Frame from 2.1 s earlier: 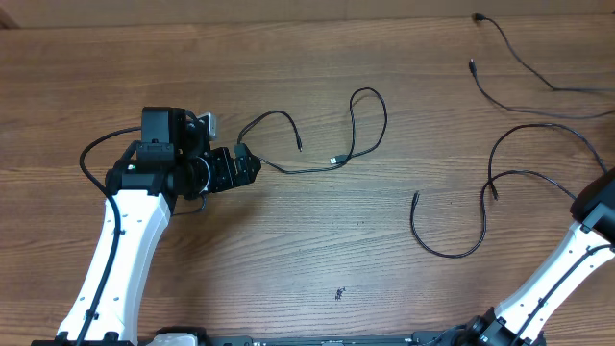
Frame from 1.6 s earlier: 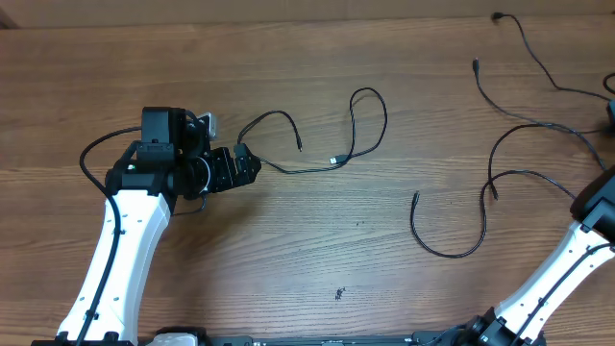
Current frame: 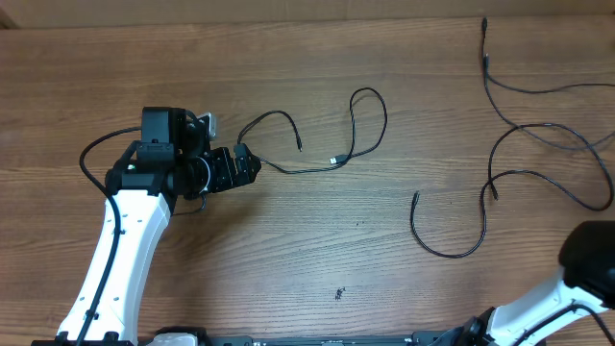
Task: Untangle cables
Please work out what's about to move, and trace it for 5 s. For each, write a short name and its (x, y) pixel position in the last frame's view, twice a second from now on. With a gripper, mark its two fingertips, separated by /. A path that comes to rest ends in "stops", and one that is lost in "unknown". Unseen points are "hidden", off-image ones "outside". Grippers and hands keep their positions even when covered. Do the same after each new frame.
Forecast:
black cable with silver USB plug: (320, 138) (320, 138) (320, 138) (320, 138) (320, 138) (320, 138) (318, 137) (321, 139) (331, 143) (349, 156) (377, 176)
robot's right gripper: (608, 42)/outside (422, 52)/(467, 75) (341, 117)/(385, 134) (324, 155)/(362, 170) (323, 156)/(360, 171) (321, 148)/(354, 159) (328, 151)/(346, 156) (334, 162)/(334, 162) (336, 147)/(336, 147) (370, 152)/(370, 152) (390, 140)/(390, 140)

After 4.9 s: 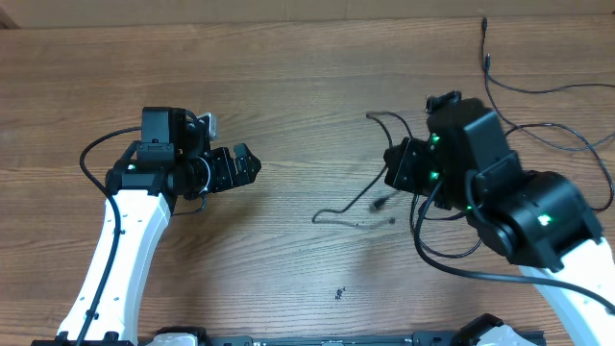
black cable with silver USB plug: (376, 177) (382, 172) (407, 185) (446, 210) (481, 219) (506, 217) (520, 216) (561, 219) (580, 221) (581, 212) (580, 211)
robot's right gripper: (390, 156)/(390, 156) (400, 129)/(400, 129) (417, 157)/(417, 157) (491, 187)/(491, 187) (540, 185)/(540, 185) (561, 183)/(561, 183) (595, 180)/(595, 180) outside outside outside outside

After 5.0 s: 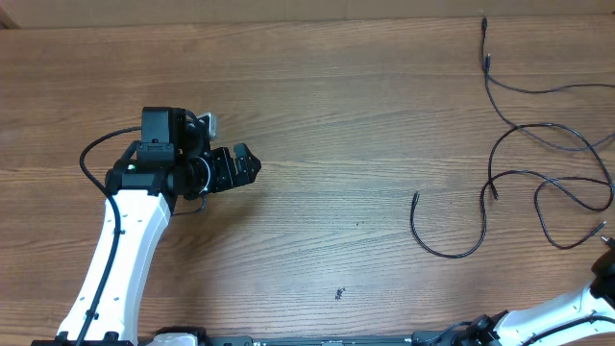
robot's right gripper: outside outside outside (475, 108)/(522, 130) (394, 128)/(443, 136) (390, 130)/(438, 139) stops

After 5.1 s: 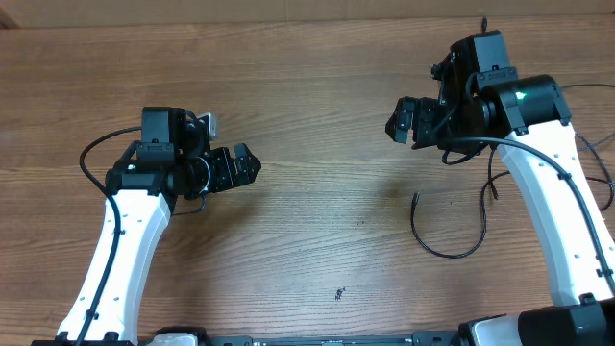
robot's left gripper: (219, 177)/(259, 164) (211, 170)/(253, 158) (188, 147)/(236, 145) (173, 170)/(227, 181) (170, 189)/(223, 194) (174, 200)/(226, 204) stops
robot's right gripper: (390, 130)/(438, 139) (390, 130)/(438, 139) (390, 130)/(438, 139) (390, 130)/(438, 139) (390, 130)/(438, 139) (390, 131)/(438, 139) (390, 131)/(438, 139) (390, 130)/(438, 139) (390, 130)/(438, 139) (392, 130)/(440, 138) (368, 129)/(415, 131)

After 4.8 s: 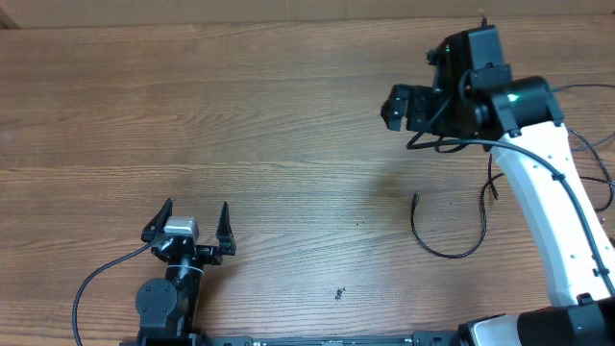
robot's right gripper: (383, 114)/(431, 120) (369, 141)/(413, 141) (399, 151)/(444, 147) (427, 174)/(472, 168) (425, 195)/(467, 192) (430, 196)/(474, 192) stops

